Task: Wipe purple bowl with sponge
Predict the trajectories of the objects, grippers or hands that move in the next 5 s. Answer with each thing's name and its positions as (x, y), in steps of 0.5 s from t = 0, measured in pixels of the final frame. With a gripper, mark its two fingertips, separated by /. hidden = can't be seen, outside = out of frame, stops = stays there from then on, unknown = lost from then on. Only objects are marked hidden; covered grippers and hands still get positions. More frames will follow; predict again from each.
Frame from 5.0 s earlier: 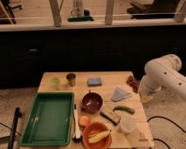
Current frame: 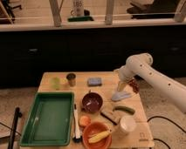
robot's right gripper: (119, 90)/(115, 73) (116, 89)/(113, 72) (114, 87)/(110, 70) (112, 86)/(109, 70) (110, 86)/(108, 70) (109, 85)/(107, 70) (108, 86)/(106, 71) (108, 86)/(105, 72) (107, 87)/(104, 73) (105, 86)/(102, 72) (103, 86)/(99, 73)

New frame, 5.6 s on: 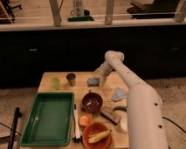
blue sponge: (95, 82) (96, 82) (97, 83) (98, 84) (99, 84) (100, 85) (101, 85) (102, 86) (103, 86) (104, 87) (103, 89)
robot's right gripper: (100, 87)/(95, 74) (98, 89)/(92, 76) (96, 87)/(94, 81) (96, 84)/(96, 83) (99, 83)/(99, 82) (102, 80)/(101, 79) (104, 81)/(104, 80) (105, 82)/(105, 82) (106, 85)/(105, 84) (105, 87)/(105, 86) (104, 89)/(103, 89)

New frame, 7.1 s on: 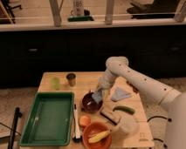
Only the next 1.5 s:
blue sponge: (98, 96) (94, 93) (91, 96) (91, 105)
robot's right gripper: (99, 95)/(98, 94) (95, 92)/(94, 91) (90, 97)/(89, 96) (93, 105)/(92, 104)

